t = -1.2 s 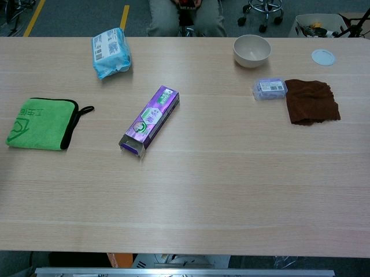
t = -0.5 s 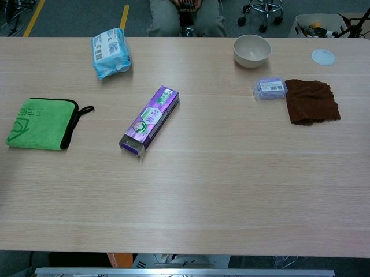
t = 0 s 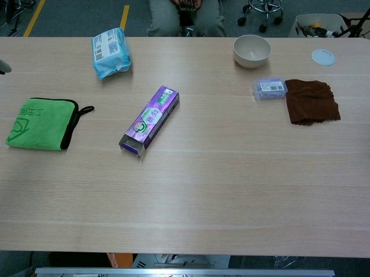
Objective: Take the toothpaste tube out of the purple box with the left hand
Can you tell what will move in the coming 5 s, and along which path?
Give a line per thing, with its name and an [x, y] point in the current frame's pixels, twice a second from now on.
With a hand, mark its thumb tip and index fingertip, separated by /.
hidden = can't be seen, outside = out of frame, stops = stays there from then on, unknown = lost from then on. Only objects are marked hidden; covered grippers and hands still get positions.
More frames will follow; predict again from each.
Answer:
purple toothpaste box: [150, 120] [150, 120] [150, 120] [150, 120] [150, 120] [149, 120] [146, 119] [142, 118] [142, 118] [141, 119] [138, 122]
left robot hand: [0, 111]/[10, 70] [60, 121]/[86, 87] [93, 126]/[124, 93] [126, 140]/[152, 106] [159, 148]/[176, 115] [169, 144]/[178, 115] [154, 133]/[160, 105] [130, 119]/[138, 89] [113, 119]/[148, 91] [116, 125]/[146, 102] [118, 127]/[141, 108]

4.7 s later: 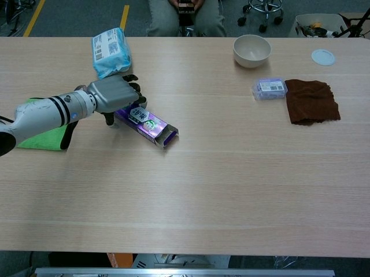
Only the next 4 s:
purple toothpaste box: [140, 119] [134, 120] [118, 104] [106, 92] [108, 92] [111, 91] [116, 106] [125, 137] [128, 148]
purple toothpaste tube with white cap: hidden hidden hidden [117, 104] [141, 118] [166, 131] [181, 139] stops
left robot hand: [117, 127]/[143, 107] [115, 124]/[137, 106] [97, 108]/[120, 90] [81, 97]/[108, 77] [83, 95]/[111, 76] [85, 95]/[113, 75] [90, 109]/[116, 89] [97, 134]/[128, 113] [87, 126]/[118, 90]

